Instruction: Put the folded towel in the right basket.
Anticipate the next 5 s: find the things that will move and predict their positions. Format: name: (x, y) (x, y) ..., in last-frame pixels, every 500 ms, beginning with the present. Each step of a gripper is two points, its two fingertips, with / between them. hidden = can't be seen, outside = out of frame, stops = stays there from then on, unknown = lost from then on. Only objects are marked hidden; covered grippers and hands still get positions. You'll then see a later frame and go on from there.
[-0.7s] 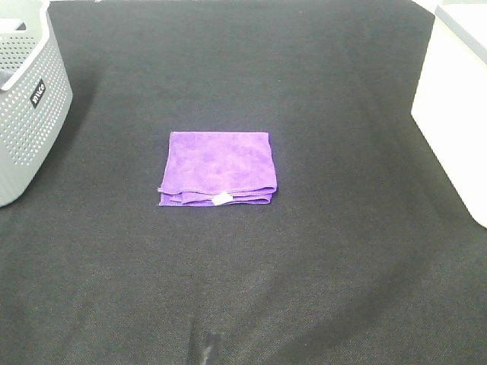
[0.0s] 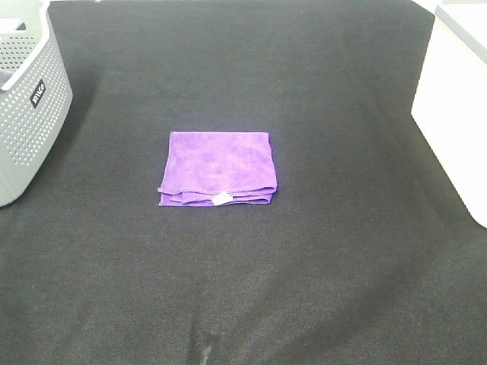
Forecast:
black robot gripper: outside outside outside outside outside outside outside outside (262, 81)/(327, 113) (247, 107)/(302, 133) (233, 136)/(274, 152)

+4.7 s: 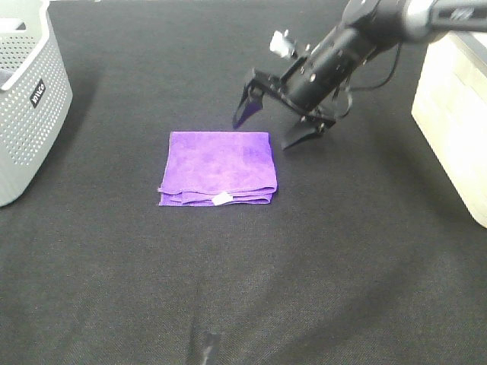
black robot gripper: (235, 127)/(283, 148) (231, 144)/(266, 156) (228, 160)/(248, 164) (224, 173)/(234, 170) outside outside outside outside outside outside outside

